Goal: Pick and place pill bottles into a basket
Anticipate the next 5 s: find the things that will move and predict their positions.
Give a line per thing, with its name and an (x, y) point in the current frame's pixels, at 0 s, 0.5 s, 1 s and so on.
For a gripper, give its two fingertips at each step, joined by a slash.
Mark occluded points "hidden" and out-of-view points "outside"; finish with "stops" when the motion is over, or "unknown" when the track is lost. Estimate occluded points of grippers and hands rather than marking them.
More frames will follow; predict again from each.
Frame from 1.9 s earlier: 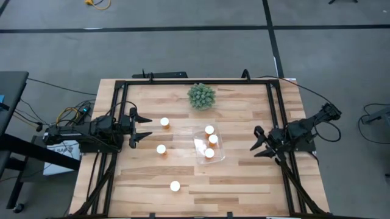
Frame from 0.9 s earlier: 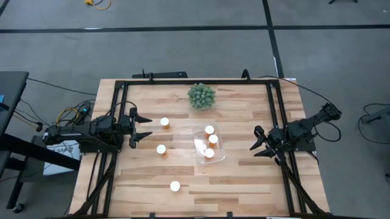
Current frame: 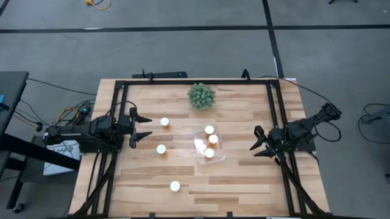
orange pill bottle with white cap: (165, 123) (165, 123) (165, 123) (165, 123) (165, 123) (165, 123) (167, 124) (173, 124) (183, 124) (194, 124) (200, 131)
robot's left gripper: (152, 121)/(152, 132) (153, 126)/(151, 135) (153, 125)/(152, 134) (149, 118)/(153, 127) (156, 120)/(161, 128) (163, 120)/(168, 127) (170, 120)/(174, 127) (175, 120)/(178, 125) (186, 116)/(189, 122) (198, 120)/(199, 126) (204, 127)/(205, 134)

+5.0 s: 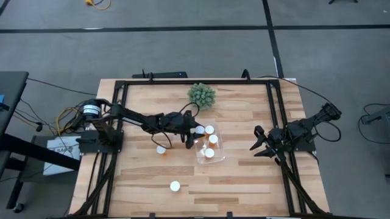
robot's left gripper: (204, 127)/(205, 134) (202, 126)/(203, 134) (201, 124)/(203, 133) (197, 121)/(197, 130) (174, 124)/(173, 133) (160, 133)/(159, 142) (156, 139)/(155, 149) (158, 141)/(157, 152) (163, 144)/(163, 155) (166, 146)/(166, 155) (169, 144)/(169, 151)

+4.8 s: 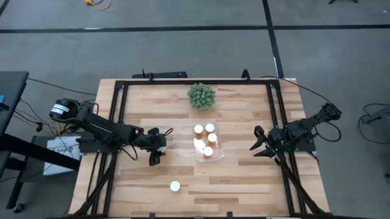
orange pill bottle with white cap: (161, 149) (176, 143) (190, 137) (198, 133) (197, 136) (196, 139) stops
robot's left gripper: (166, 148)/(166, 154) (179, 134)/(180, 140) (194, 129)/(195, 135) (201, 133)/(202, 139) (200, 133)/(201, 139) (200, 136)/(201, 143) (199, 134)/(199, 141) (199, 134)/(200, 141) (201, 133)/(202, 142) (203, 128)/(202, 137) (184, 138)/(181, 147)

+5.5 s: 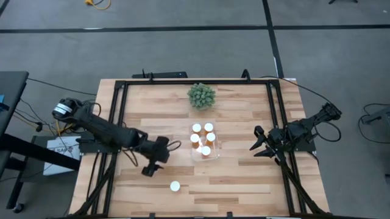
orange pill bottle with white cap: (175, 186) (175, 186) (175, 186) (177, 185) (178, 184) (179, 182) (180, 182) (183, 179) (193, 164) (203, 144) (201, 137)
robot's left gripper: (168, 159)/(164, 167) (166, 177)/(161, 186) (172, 180)/(168, 189) (179, 180)/(175, 189) (179, 178)/(175, 190) (182, 174)/(178, 187) (185, 180)/(181, 192) (186, 179)/(184, 186) (200, 166)/(199, 173) (207, 136)/(209, 143) (202, 130)/(205, 136)

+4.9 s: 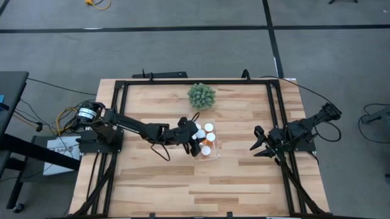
orange pill bottle with white cap: (197, 130) (197, 130) (197, 130) (197, 130) (197, 130) (196, 131) (194, 132) (190, 133) (188, 133) hidden (188, 132)
orange pill bottle with white cap: (202, 136) (200, 141) (198, 144) (198, 146) (198, 149) (198, 149) (197, 150) stops
orange pill bottle with white cap: (208, 130) (208, 130) (208, 130) (208, 130) (208, 130) (208, 131) (206, 132) (200, 131) (196, 130) hidden (196, 130)
orange pill bottle with white cap: (210, 139) (210, 139) (210, 139) (210, 139) (210, 138) (209, 139) (207, 140) (203, 139) (200, 138) stops
clear plastic basket: (205, 141) (205, 141) (205, 141) (204, 141) (204, 141) (203, 142) (201, 144) (198, 144) stops
robot's left gripper: (203, 131)/(206, 137) (200, 137)/(203, 143) (199, 139)/(202, 145) (200, 147)/(203, 153) (199, 145)/(203, 151) (199, 144)/(202, 151) (199, 144)/(201, 152) (199, 145)/(201, 154) (205, 138)/(208, 149) (205, 126)/(209, 138) (189, 109)/(194, 122)

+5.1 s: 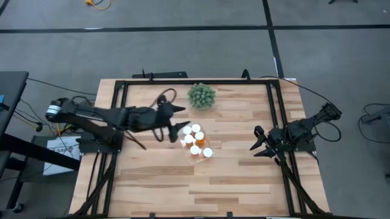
robot's left gripper: (185, 108)/(190, 120) (164, 116)/(164, 127) (150, 120)/(147, 131) (146, 120)/(142, 131) (148, 126)/(145, 138) (152, 132)/(148, 144) stops

